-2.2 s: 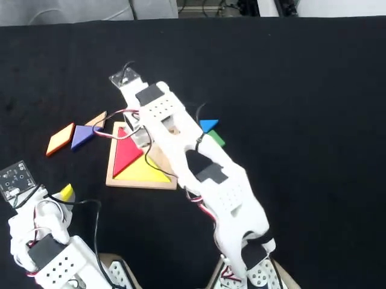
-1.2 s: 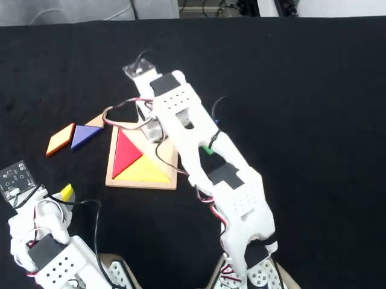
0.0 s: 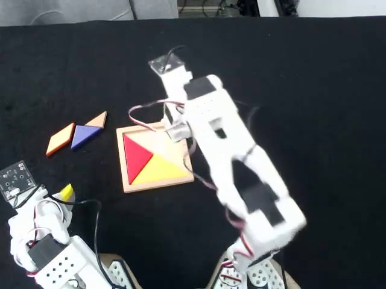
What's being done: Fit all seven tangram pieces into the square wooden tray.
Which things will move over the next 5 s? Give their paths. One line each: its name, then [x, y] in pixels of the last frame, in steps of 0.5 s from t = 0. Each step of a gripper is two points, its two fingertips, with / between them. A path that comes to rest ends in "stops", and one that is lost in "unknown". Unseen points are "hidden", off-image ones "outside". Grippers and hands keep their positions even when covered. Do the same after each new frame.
orange parallelogram: [60, 139] [60, 139] [60, 139] [60, 139] [60, 139] [60, 139] [60, 139] [62, 138] [62, 137] [62, 136] [72, 136]
left gripper: [70, 184]/[65, 187] [75, 184]/[69, 187] [53, 159]/[44, 160] [68, 149]/[51, 141] [52, 131]/[41, 122] [62, 150]/[50, 133] [61, 147]/[52, 133] [70, 149]/[60, 132] [67, 148]/[58, 131] [65, 147]/[57, 129] [74, 145]/[66, 129]
right gripper: [184, 134]/[189, 131] [213, 144]/[218, 141] [219, 146]/[224, 144] [221, 146]/[227, 144] [221, 146]/[227, 144] [221, 149]/[226, 147] [218, 149]/[223, 147] [217, 147]/[223, 145] [217, 147]/[223, 145] [217, 147]/[223, 145] [221, 146]/[227, 144]

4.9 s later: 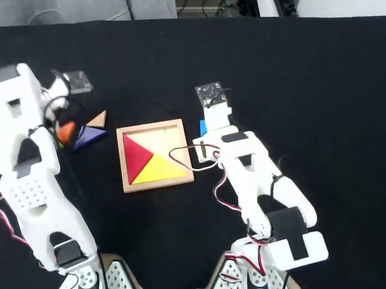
orange parallelogram: [62, 135] [112, 139] [163, 144] [175, 149] [177, 155] [179, 159] [178, 158] [177, 157] [177, 157] [176, 159] [175, 161]
left gripper: [63, 146]/[56, 128] [117, 142]/[106, 135] [172, 138]/[156, 141] [185, 142]/[167, 146] [188, 148]/[168, 152] [192, 152]/[170, 156] [192, 146]/[169, 151] [197, 131]/[170, 143] [198, 127]/[167, 144] [195, 131]/[166, 150] [193, 127]/[163, 146]
right gripper: [217, 147]/[223, 145] [237, 141]/[243, 141] [258, 136]/[264, 136] [262, 135]/[268, 135] stops

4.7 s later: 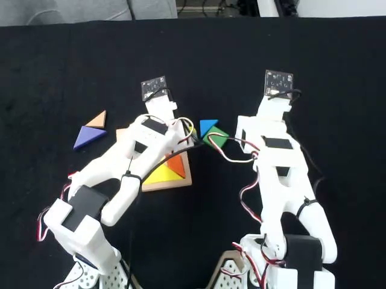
left gripper: [195, 132]/[166, 151] [191, 124]/[160, 143] [186, 124]/[155, 144] [186, 129]/[156, 150] [191, 134]/[162, 152] [191, 135]/[163, 153] [178, 131]/[151, 151] [177, 136]/[156, 153] [172, 138]/[154, 150] [166, 140]/[151, 148] [168, 139]/[153, 146]

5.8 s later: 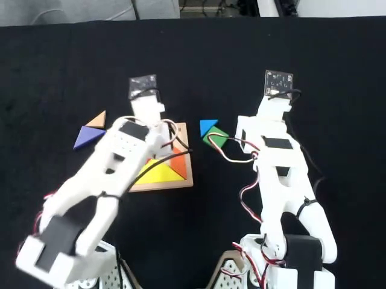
left gripper: [170, 138]/[156, 143] [119, 129]/[104, 133] [105, 139]/[90, 135] [95, 140]/[83, 126] [92, 143]/[84, 127] [94, 145]/[85, 129] [96, 147]/[85, 130] [99, 150]/[86, 131] [98, 153]/[87, 132] stops

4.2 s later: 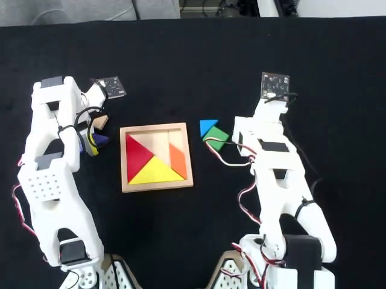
purple triangle: [90, 140] [92, 141] [91, 141] [88, 142] [88, 142] [87, 143] [86, 142] [87, 137] [105, 123] [156, 131] [172, 138]
left gripper: [96, 154]/[87, 132] [96, 153]/[89, 133] [96, 151]/[90, 133] [90, 148]/[83, 127] [95, 153]/[83, 132] [96, 153]/[82, 134] [93, 151]/[82, 134] [93, 147]/[83, 129] [107, 132]/[101, 114] [151, 138]/[153, 121] [167, 145]/[170, 128]
right gripper: [260, 137]/[266, 137] [260, 137]/[266, 137] [260, 137]/[266, 137] [260, 137]/[266, 137] [260, 137]/[266, 137] [260, 137]/[266, 137] [260, 137]/[266, 137] [260, 137]/[266, 137] [261, 137]/[267, 137] [270, 137]/[276, 138] [273, 137]/[279, 138]

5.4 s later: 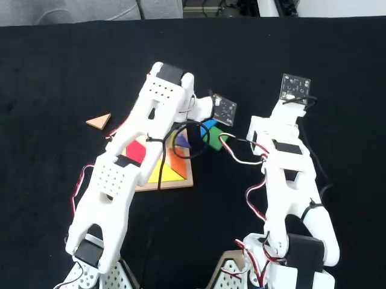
left gripper: [170, 148]/[173, 131] [160, 140]/[164, 124] [153, 134]/[154, 122] [159, 145]/[161, 131] [167, 143]/[168, 129] [166, 129]/[165, 118] [137, 98]/[128, 89] [114, 117]/[105, 103] [103, 130]/[94, 113] [106, 133]/[99, 116] [106, 134]/[98, 117]

